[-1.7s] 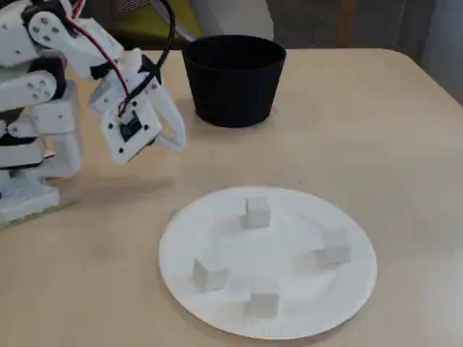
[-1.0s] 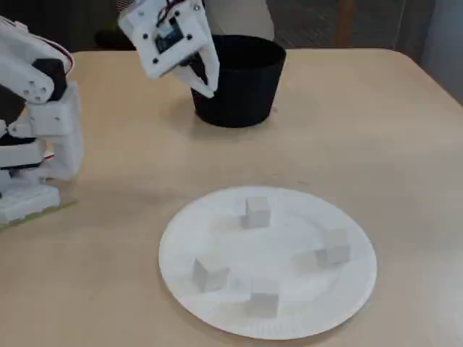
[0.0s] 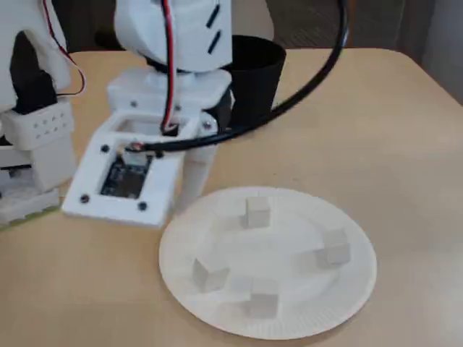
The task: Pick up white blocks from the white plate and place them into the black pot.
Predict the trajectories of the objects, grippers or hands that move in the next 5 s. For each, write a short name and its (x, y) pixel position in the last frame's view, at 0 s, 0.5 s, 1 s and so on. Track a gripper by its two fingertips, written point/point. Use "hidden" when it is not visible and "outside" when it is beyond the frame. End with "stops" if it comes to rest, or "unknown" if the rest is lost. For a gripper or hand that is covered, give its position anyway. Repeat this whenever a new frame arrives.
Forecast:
white block: (264, 298) hidden hidden hidden hidden hidden (380, 160) hidden (231, 32) (237, 54) hidden
gripper: (173, 216)/(173, 216) (192, 243)/(264, 253) (215, 259)/(294, 268) (232, 271)/(312, 283) (239, 299)/(312, 311) (263, 310)/(283, 313) (376, 179)/(400, 172) (282, 16)/(295, 7) (231, 46)/(241, 39) (234, 66)/(248, 54) (244, 72)/(245, 72)

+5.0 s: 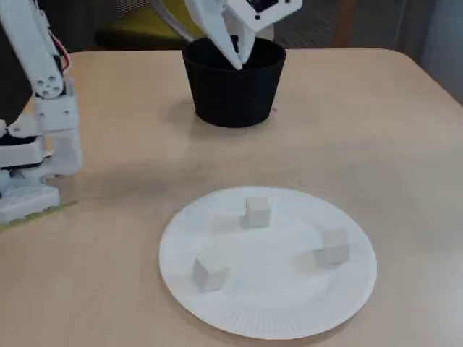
white block: (211, 273) (211, 273) (211, 273) (211, 273) (210, 275) hidden hidden (217, 14) (225, 29) (229, 38) hidden
gripper: (244, 72)/(245, 72) (175, 171)/(175, 171) (151, 210)/(187, 260) (165, 234)/(210, 278) (186, 262)/(215, 286) (278, 235)/(296, 236) outside (225, 17)/(231, 4) (225, 45)/(230, 35) (229, 47)/(235, 39) (240, 60)/(242, 59)

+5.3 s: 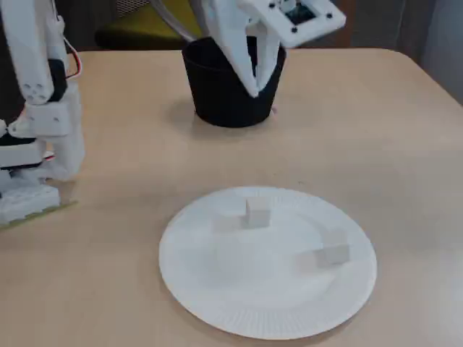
white block: (336, 247) (336, 247) (336, 247) (336, 247) (336, 247) hidden (389, 129) hidden (228, 16) (243, 65) hidden
gripper: (259, 95)/(259, 95) (245, 170)/(245, 169) (278, 189)/(308, 179) (286, 219)/(346, 208) (296, 238)/(355, 233) (309, 251)/(328, 250) (386, 137)/(405, 126) outside (227, 28)/(232, 16) (231, 47)/(249, 9) (243, 62)/(243, 62)

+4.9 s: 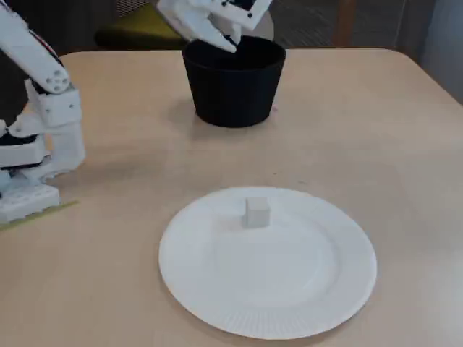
white block: (258, 212) (258, 212) (255, 212) (252, 212) (272, 181) (359, 53) hidden (229, 9) hidden hidden hidden
gripper: (240, 52)/(241, 50) (215, 147)/(215, 147) (223, 183)/(273, 174) (233, 210)/(281, 207) (247, 216)/(263, 214) (360, 18)/outside outside (244, 13)/outside (220, 31)/(225, 18) (221, 36)/outside (234, 13)/(235, 12)

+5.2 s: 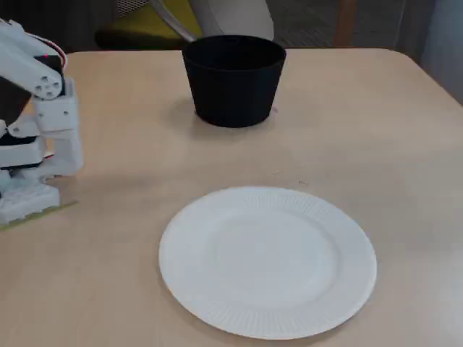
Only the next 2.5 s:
gripper: outside (189, 45)/(189, 45) (190, 144)/(190, 144) (185, 160)/(185, 160) (189, 159)/(189, 159) (189, 159)/(189, 159)

